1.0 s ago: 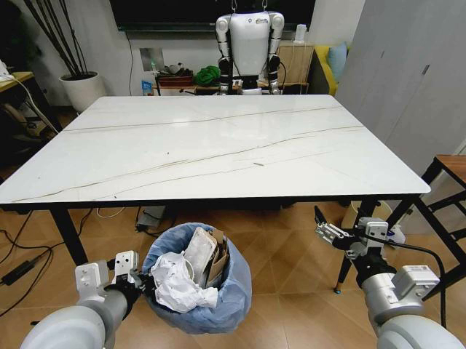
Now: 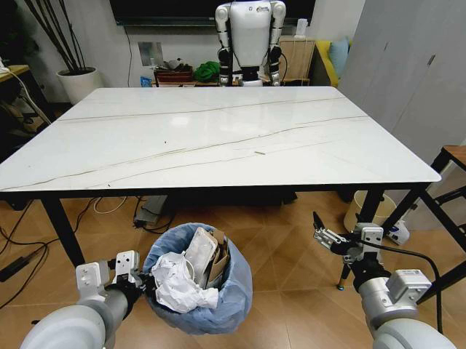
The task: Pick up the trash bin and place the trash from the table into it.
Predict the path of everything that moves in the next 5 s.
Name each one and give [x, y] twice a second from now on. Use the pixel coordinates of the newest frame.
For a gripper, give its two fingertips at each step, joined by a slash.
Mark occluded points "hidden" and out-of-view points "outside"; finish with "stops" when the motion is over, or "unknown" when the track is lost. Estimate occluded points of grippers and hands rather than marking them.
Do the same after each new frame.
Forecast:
trash bin with blue liner: [197, 279] [197, 279] [197, 279] [197, 278] [197, 278] [197, 279] [195, 279] [190, 280] [183, 282] [171, 292] [172, 304]
crumpled white paper: [180, 284] [180, 284] [180, 284] [180, 284] [180, 284] [180, 284] [178, 284] [175, 284] [169, 285] [159, 292] [160, 305]
clear plastic tray: [199, 254] [199, 253] [199, 253] [199, 253] [199, 253] [199, 253] [197, 254] [192, 256] [185, 259] [173, 270] [174, 281]
brown cardboard piece: [217, 260] [217, 259] [217, 259] [217, 259] [217, 259] [217, 259] [215, 260] [209, 260] [201, 262] [188, 272] [188, 285]
robot's left gripper: [156, 268]/[156, 268] [156, 268]/[156, 268] [156, 267]/[156, 267] [155, 267]/[156, 267] [156, 267]/[156, 267] [155, 267]/[156, 267] [156, 268]/[156, 268] [153, 269]/[153, 269] [141, 274]/[141, 274] [134, 285]/[135, 285] [137, 294]/[137, 294]
robot's right gripper: [352, 214]/[317, 214] [352, 215]/[316, 214] [350, 216]/[314, 216] [348, 217]/[312, 216] [346, 218]/[311, 218] stops

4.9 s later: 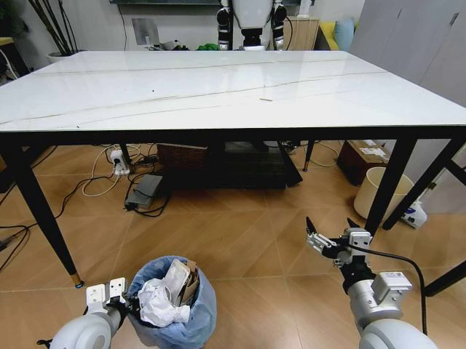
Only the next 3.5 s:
crumpled white paper: [160, 304] [159, 307] [157, 310] [160, 310] [153, 319] [147, 324] stops
clear plastic tray: [175, 281] [173, 283] [172, 286] [173, 285] [169, 286] stops
robot's left gripper: [137, 294]/[137, 294] [138, 295]/[138, 294] [136, 297]/[136, 297] [133, 297]/[139, 296] [125, 289]/[146, 287] [124, 270]/[154, 268] [118, 224]/[153, 226] [114, 216]/[152, 221]

